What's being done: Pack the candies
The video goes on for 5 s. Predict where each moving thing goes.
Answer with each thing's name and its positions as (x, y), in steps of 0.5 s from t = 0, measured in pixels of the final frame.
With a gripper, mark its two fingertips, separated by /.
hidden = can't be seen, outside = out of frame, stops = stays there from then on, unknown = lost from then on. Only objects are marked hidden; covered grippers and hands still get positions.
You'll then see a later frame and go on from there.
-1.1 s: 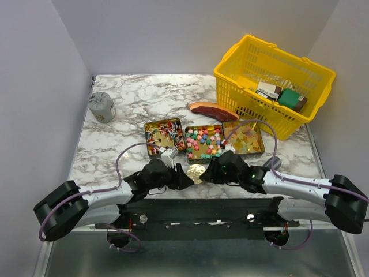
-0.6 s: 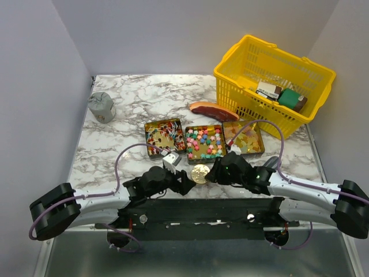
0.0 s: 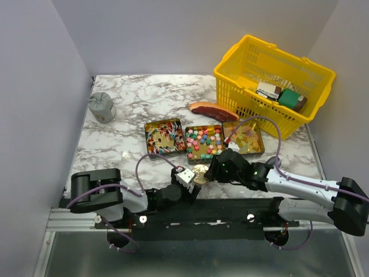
gold-lidded candy jar: (201, 175) (202, 175) (204, 174) (204, 174) (205, 175) (208, 176) (210, 175) stops
robot's left gripper: (187, 176)/(201, 187) (194, 175)/(207, 186) (198, 173)/(210, 183) (199, 173)/(211, 183) (199, 173)/(211, 183) (202, 174)/(213, 184) (204, 174)/(215, 184) (206, 175)/(217, 186) stops
robot's right gripper: (205, 175)/(214, 176) (205, 177)/(212, 178) (210, 178)/(215, 179) (211, 168)/(217, 169) (211, 169)/(213, 169) (216, 173)/(217, 173) (219, 180)/(219, 180) (218, 172)/(225, 174) (215, 166)/(218, 167) (219, 168)/(225, 168) (219, 169)/(219, 169)

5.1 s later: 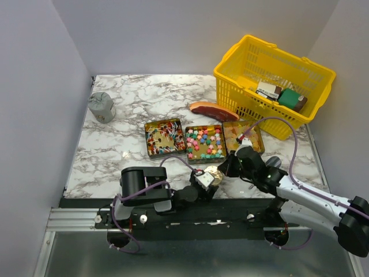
robot's left gripper: (207, 175)/(218, 186) (207, 175)/(218, 185) (211, 175)/(221, 186) (210, 172)/(221, 184) (204, 175)/(216, 187) (197, 174)/(210, 184) (195, 171)/(207, 177) (200, 171)/(212, 177) (205, 168)/(216, 172) (187, 156)/(205, 161) (152, 153)/(172, 154)
robot's right gripper: (219, 169)/(219, 169) (220, 169)/(220, 169) (225, 171)/(225, 171) (220, 179)/(227, 181) (218, 179)/(224, 181) (221, 178)/(228, 180) (223, 177)/(230, 178) (220, 176)/(225, 177) (220, 176)/(225, 177) (221, 170)/(235, 173) (238, 159)/(256, 165)

